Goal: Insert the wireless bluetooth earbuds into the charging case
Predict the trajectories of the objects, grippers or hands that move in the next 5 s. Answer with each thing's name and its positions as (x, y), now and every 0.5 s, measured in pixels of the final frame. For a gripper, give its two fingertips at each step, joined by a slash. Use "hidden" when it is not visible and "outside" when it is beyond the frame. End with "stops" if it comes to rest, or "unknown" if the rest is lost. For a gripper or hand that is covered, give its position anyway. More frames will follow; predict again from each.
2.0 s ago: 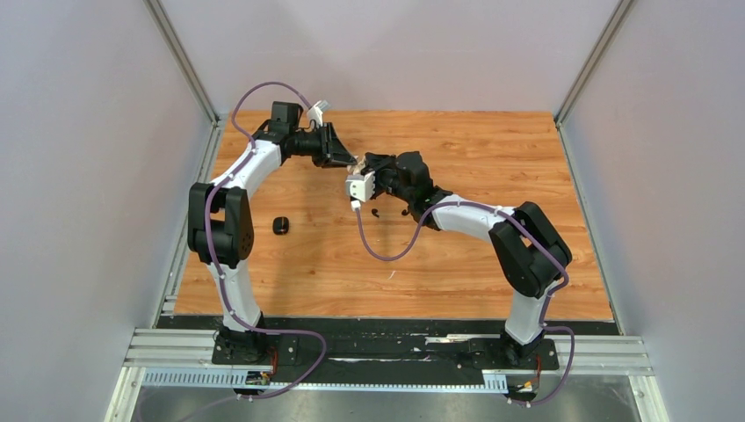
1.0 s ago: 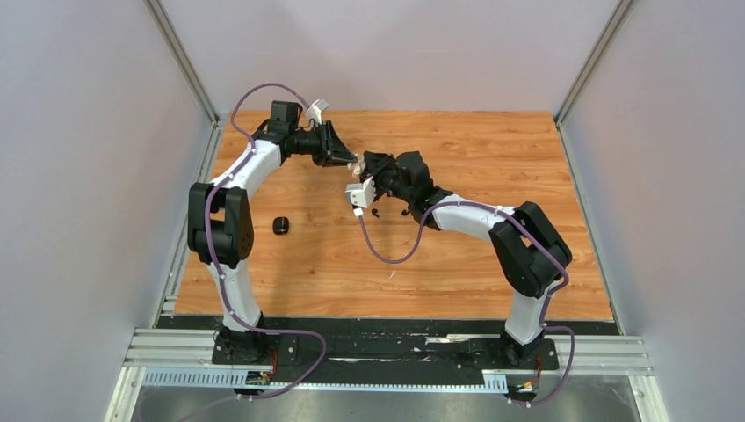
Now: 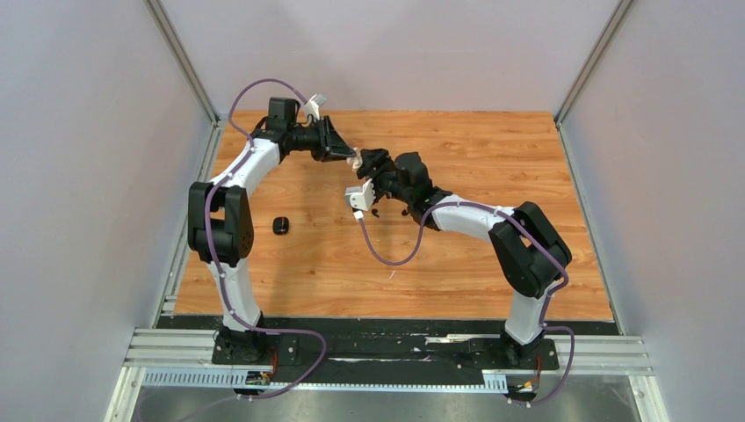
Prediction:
white charging case: (354, 159) (338, 166) (307, 177) (294, 183) (294, 186) (297, 186) (302, 185) (307, 184) (341, 202) (362, 216) (363, 220)
white earbud: hidden (360, 198) (360, 198) (360, 198) (360, 198) (361, 197) (365, 195) (368, 194) (367, 194) (369, 194) (366, 212)
robot's left gripper: (353, 156)/(356, 154) (336, 160)/(340, 158) (300, 168)/(304, 167) (291, 175)/(295, 173) (288, 179)/(292, 177) (289, 181)/(293, 178) (289, 181)/(293, 178) (301, 180)/(304, 178) (347, 194)/(348, 194) (361, 209)/(360, 210) (362, 211)/(361, 212)
robot's right gripper: (364, 169)/(360, 152) (395, 145)/(404, 123) (367, 185)/(373, 178) (352, 195)/(363, 188) (357, 199)/(368, 193) (357, 198)/(367, 194) (360, 196)/(364, 194) (361, 193)/(363, 192) (383, 179)/(381, 175) (369, 195)/(366, 190) (368, 214)/(365, 209)

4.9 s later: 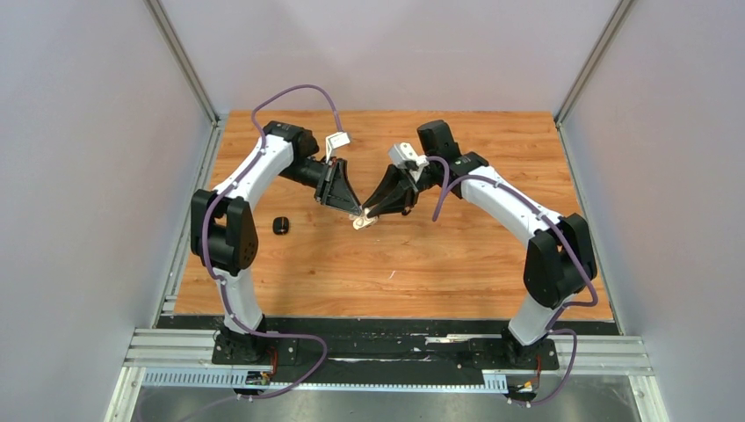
white earbud: (365, 212) (367, 213) (366, 214) (365, 217) (362, 225) (362, 228) (363, 229) (366, 231) (367, 229) (368, 225) (369, 222)
robot's right gripper: (367, 214)/(364, 209) (367, 216)/(364, 211) (365, 217)/(362, 212) (366, 220)/(363, 215) (364, 230)/(361, 225) (368, 236)/(361, 225) (369, 238)/(360, 225) (368, 227)/(356, 208) (379, 212)/(370, 193) (384, 191)/(385, 158) (375, 197)/(377, 184)

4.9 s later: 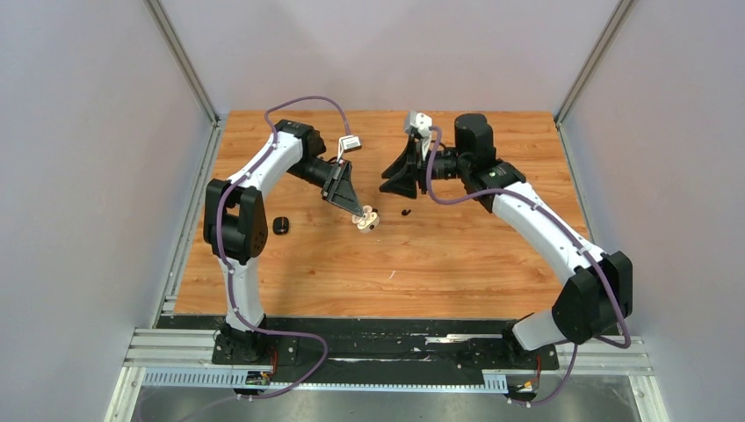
robot's right gripper: (378, 189)/(380, 177) (364, 216)/(365, 202) (364, 221)/(365, 209) (363, 223)/(363, 215) (364, 220)/(364, 216) (374, 221)/(373, 217) (372, 219)/(370, 216) (373, 218)/(371, 215) (375, 219)/(372, 216) stops

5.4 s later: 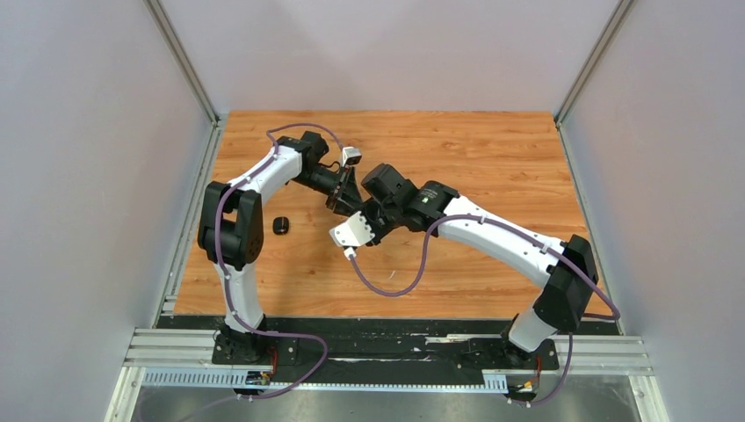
white charging case: hidden hidden (363, 224) (367, 214) (374, 197) (374, 195) (381, 192) (401, 191) (424, 196) (439, 199) (439, 199)
white earbud: hidden hidden hidden (370, 214) (376, 197) (377, 196) hidden hidden hidden hidden hidden
robot's left gripper: (367, 218)/(369, 215) (367, 219)/(368, 217) (359, 227)/(361, 227) (365, 205)/(366, 207) (372, 187)/(372, 189) (372, 187)/(373, 190) (371, 186)/(373, 197) (352, 173)/(364, 186) (279, 193)/(299, 197) (276, 206)/(279, 221) (284, 209)/(282, 222)
robot's right gripper: (376, 218)/(369, 207) (381, 225)/(373, 206) (393, 204)/(397, 185) (395, 213)/(398, 199) (383, 205)/(381, 192) (378, 203)/(377, 199) (377, 198)/(377, 195) (419, 205)/(423, 204) (436, 204)/(447, 205) (453, 192)/(470, 191) (455, 187)/(472, 181)

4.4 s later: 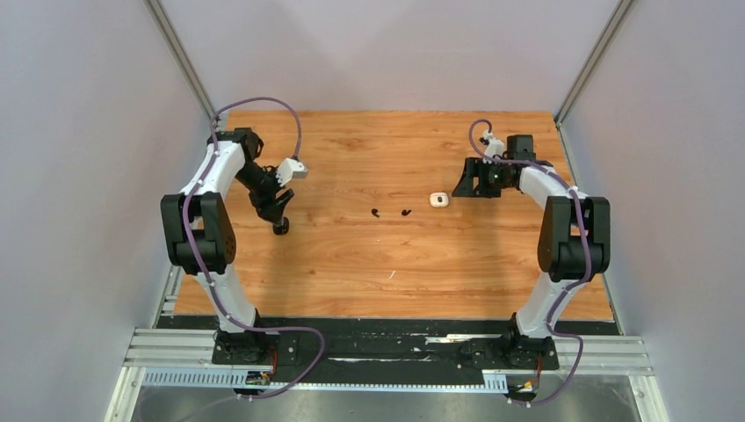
black charging case: (281, 225) (281, 232) (281, 238) (281, 242) (283, 240) (299, 224) (314, 208) (342, 183) (368, 165) (377, 156) (379, 155)
robot's left gripper: (274, 210)/(280, 224) (283, 208)/(281, 223) (284, 220)/(281, 232) (282, 226)/(282, 240) (285, 223)/(279, 243) (297, 238)/(287, 251) (300, 239)/(297, 243) (364, 166)/(365, 170) (379, 157)/(380, 159) (386, 148)/(386, 150) (387, 150)/(387, 151)
robot's right gripper: (452, 194)/(469, 195) (455, 187)/(471, 182) (455, 187)/(472, 181) (453, 181)/(469, 176) (452, 180)/(467, 175) (451, 181)/(467, 176) (450, 180)/(465, 176) (412, 163)/(417, 152) (390, 164)/(391, 156) (380, 163)/(381, 159) (381, 163)/(381, 161)

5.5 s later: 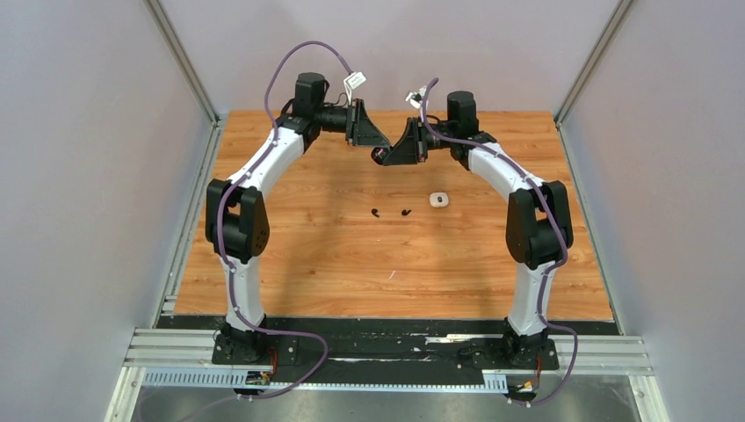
robot's left gripper: (388, 142)/(390, 144) (385, 145)/(386, 147) (385, 150)/(385, 150) (385, 152)/(385, 153) (380, 151)/(381, 153) (363, 137)/(365, 139) (381, 146)/(383, 149) (381, 150)/(383, 152) (383, 151)/(383, 151) stops

